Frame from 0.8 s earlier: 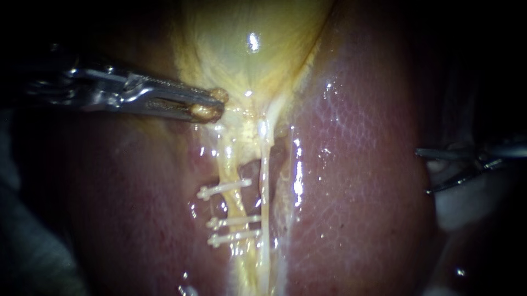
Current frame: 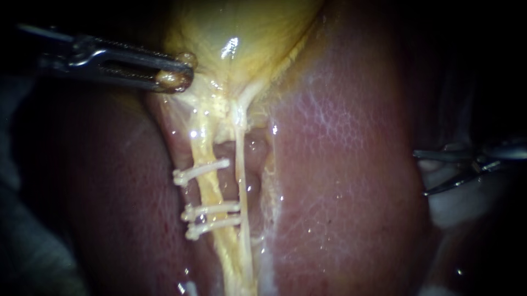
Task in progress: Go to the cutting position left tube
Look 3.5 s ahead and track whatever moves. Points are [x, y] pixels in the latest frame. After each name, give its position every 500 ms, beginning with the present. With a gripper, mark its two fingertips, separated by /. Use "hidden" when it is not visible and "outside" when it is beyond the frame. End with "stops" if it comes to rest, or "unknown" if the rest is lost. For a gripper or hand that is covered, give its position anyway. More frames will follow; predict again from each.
yellowish duct with three clips: [213, 201] [214, 202] [214, 202] [215, 203] [215, 203] [212, 203] [209, 204] [203, 204]
right gripper: [413, 154]/[424, 195] [336, 172]/[342, 218] [270, 187]/[271, 236] [247, 187]/[247, 231] [225, 187]/[223, 225] [201, 189]/[203, 228] [177, 191]/[183, 231] [155, 195]/[162, 234]

